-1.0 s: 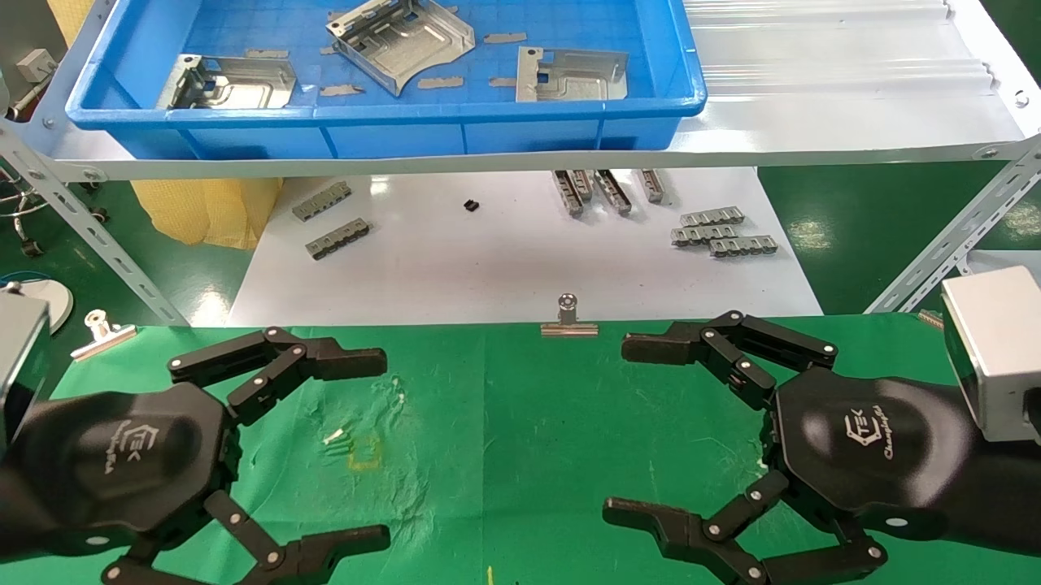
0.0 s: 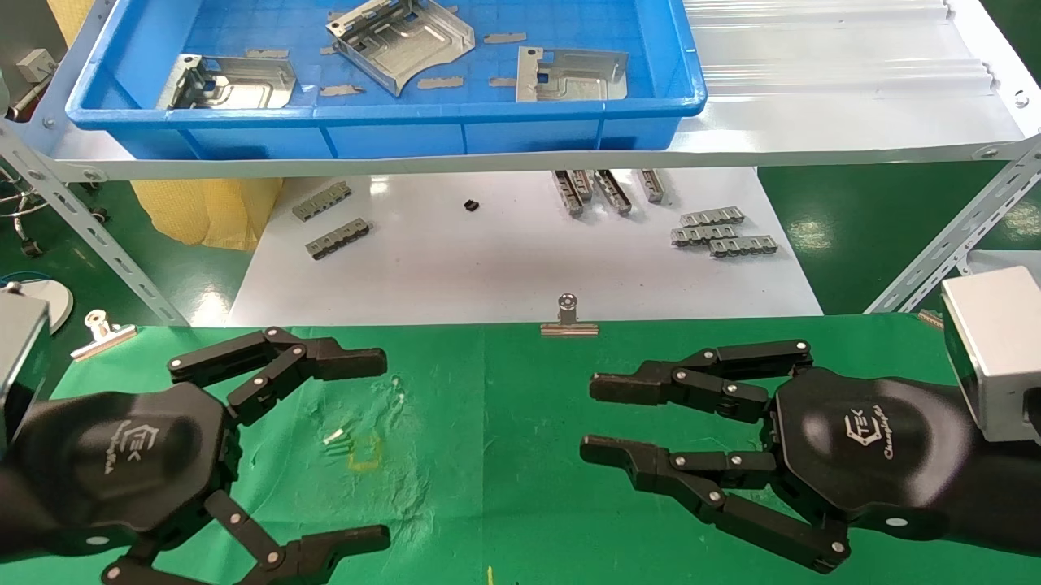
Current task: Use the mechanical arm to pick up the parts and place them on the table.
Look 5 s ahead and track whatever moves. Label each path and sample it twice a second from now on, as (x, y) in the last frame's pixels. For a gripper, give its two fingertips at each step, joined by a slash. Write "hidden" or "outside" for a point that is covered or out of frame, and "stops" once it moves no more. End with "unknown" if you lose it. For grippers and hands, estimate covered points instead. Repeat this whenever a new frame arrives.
stamped metal bracket with curved cutout: (400, 39) (400, 39) (400, 39) (400, 39) (400, 39) (400, 39) (403, 25) (406, 22) (405, 67) (359, 247) (351, 408)
robot's left gripper: (383, 519)/(381, 376) (381, 483)/(377, 342) (424, 169)/(391, 86) (429, 15)/outside (419, 23)/outside (401, 21)/outside (386, 8)/outside outside outside (359, 198)/(356, 184) (363, 386)/(364, 375)
robot's right gripper: (646, 447)/(649, 390) (642, 424)/(643, 409) (642, 419)/(642, 413) (642, 419)/(642, 413) (642, 422)/(643, 411) (645, 442)/(647, 393) (657, 472)/(660, 372) (667, 488)/(670, 363) stops

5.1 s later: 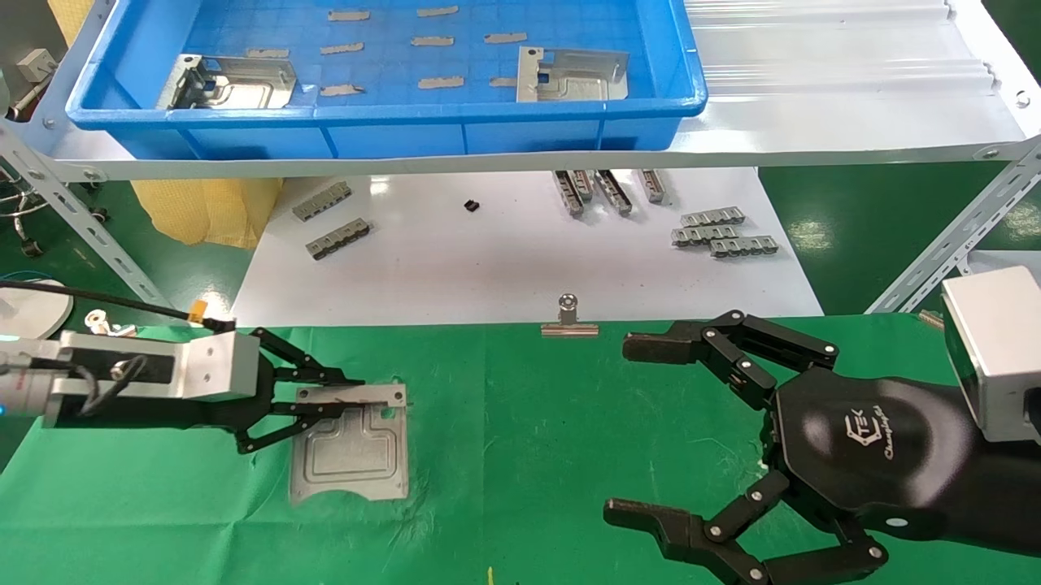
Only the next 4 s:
robot's left gripper: (364, 396)/(365, 385) (372, 405)/(373, 394) (373, 401)/(373, 377) (367, 411)/(363, 359) (378, 411)/(368, 338) (387, 405)/(373, 323) (388, 419)/(374, 323) (385, 484)/(378, 357) (382, 538)/(383, 386)

